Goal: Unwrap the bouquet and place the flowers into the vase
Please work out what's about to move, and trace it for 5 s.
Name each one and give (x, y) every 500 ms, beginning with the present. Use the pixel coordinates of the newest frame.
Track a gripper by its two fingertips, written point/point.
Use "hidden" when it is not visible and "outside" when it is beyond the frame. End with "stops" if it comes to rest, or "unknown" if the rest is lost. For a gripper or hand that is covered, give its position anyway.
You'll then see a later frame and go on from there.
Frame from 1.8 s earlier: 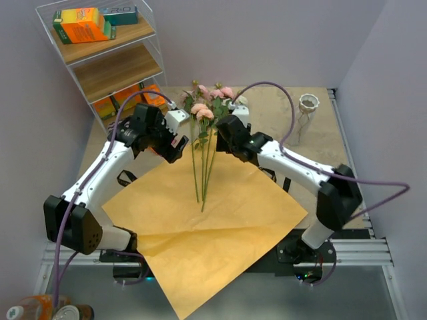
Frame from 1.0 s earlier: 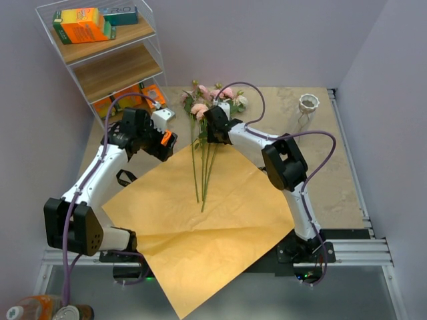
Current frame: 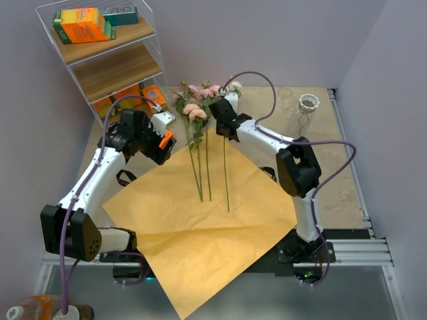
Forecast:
white rose stem: (227, 131) (269, 47) (347, 26) (355, 32) (346, 45) (344, 66) (348, 97) (330, 96) (327, 97) stops
robot's left gripper: (152, 142)/(170, 156) (151, 142)/(169, 157) (151, 140)/(167, 155) (150, 136)/(166, 153) (149, 138)/(165, 154) (146, 137)/(163, 153) (144, 132)/(162, 147) (143, 132)/(162, 146) (143, 134)/(162, 148) (143, 140)/(161, 154) (143, 140)/(161, 154)
robot's right gripper: (226, 129)/(226, 129) (269, 44)/(269, 44) (358, 2)/(359, 2) (371, 7)/(372, 8) (350, 32)/(350, 33) (330, 63)/(337, 67) (287, 102)/(302, 106) (253, 120)/(274, 120) (206, 126)/(229, 120) (212, 136)/(225, 133) (210, 137)/(222, 134)

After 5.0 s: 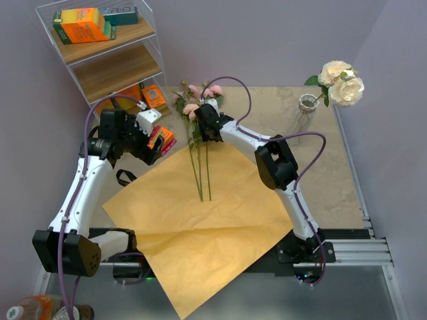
pink rose stem: (209, 132) (209, 132) (208, 132) (214, 133) (237, 110) (270, 68) (300, 33) (321, 29) (329, 30) (317, 43) (309, 57)
robot's right gripper: (209, 136)/(221, 134) (206, 134)/(219, 132) (204, 132)/(212, 131) (210, 131)/(211, 131) (229, 109)/(230, 109) (266, 33)/(267, 33) (306, 15)/(307, 15) (330, 8)/(330, 9) (335, 10)/(335, 10) (320, 28)/(321, 28) (302, 51)/(310, 53)

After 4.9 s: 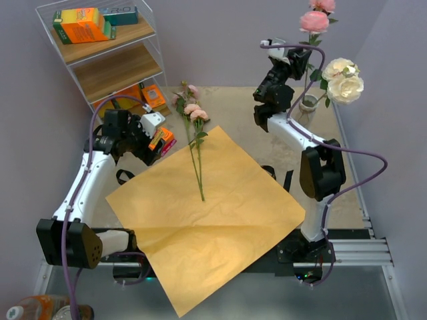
pink rose stem: (310, 56) (302, 61) (299, 63) stops
pink rose stem: (190, 132) (190, 132) (190, 132) (190, 132) (190, 132) (190, 132) (190, 132) (193, 132) (196, 95) (232, 48) (309, 25)
robot's right gripper: (304, 47)/(311, 49) (246, 74)/(259, 73) (192, 104)/(203, 100) (177, 132)/(186, 128) (182, 128)/(191, 126) (182, 133)/(191, 131) (184, 133)/(192, 132) (191, 133)/(191, 133) (190, 94)/(191, 94) (224, 48)/(225, 48) (326, 18)/(327, 18)

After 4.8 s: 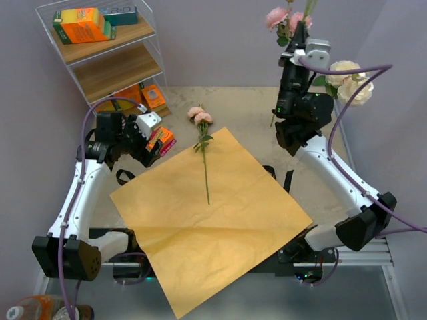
white rose stem: (331, 97) (331, 97) (331, 97) (333, 96) (339, 93) (342, 96) stops
pink rose stem: (302, 25) (325, 23) (343, 22) (339, 28) (324, 46) (311, 64) (291, 68) stops
robot's left gripper: (144, 139)/(161, 155) (145, 138)/(161, 155) (147, 140)/(163, 157) (149, 139)/(163, 156) (148, 137)/(162, 154) (147, 137)/(161, 155) (146, 138)/(161, 157) (145, 141)/(161, 159) (144, 143)/(160, 162) stops
robot's right gripper: (300, 21)/(301, 21) (319, 18)/(319, 18) (357, 0)/(358, 1) (347, 7)/(347, 7) (322, 36)/(323, 36) (303, 58)/(320, 62) (272, 103)/(293, 105) (232, 121)/(251, 119) (191, 153)/(205, 147) (199, 148)/(211, 145) (200, 148)/(208, 146)

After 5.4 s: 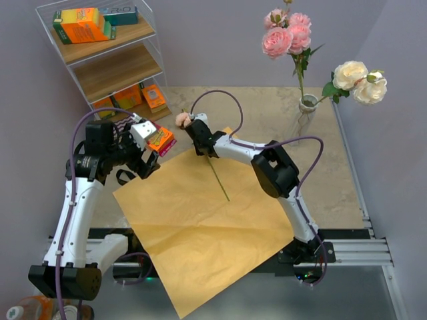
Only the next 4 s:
white rose stem: (340, 97) (340, 97) (340, 97) (341, 95) (343, 94) (345, 92) (348, 93) (346, 95) (344, 95)
peach rose stem: (202, 149) (254, 111) (315, 64) (318, 60) (321, 56) (323, 52) (323, 64) (315, 83) (311, 89)
robot's left gripper: (144, 147)/(160, 165) (143, 147)/(159, 165) (145, 144)/(161, 162) (147, 142)/(163, 160) (149, 141)/(164, 158) (148, 138)/(163, 156) (148, 138)/(162, 156) stops
robot's right gripper: (204, 148)/(204, 147) (214, 90)/(215, 90) (314, 60)/(315, 60) (343, 31)/(344, 31) (335, 32)/(335, 33) (329, 38)/(330, 38) (324, 52)/(330, 55) (314, 65)/(339, 75) (275, 91)/(307, 94)

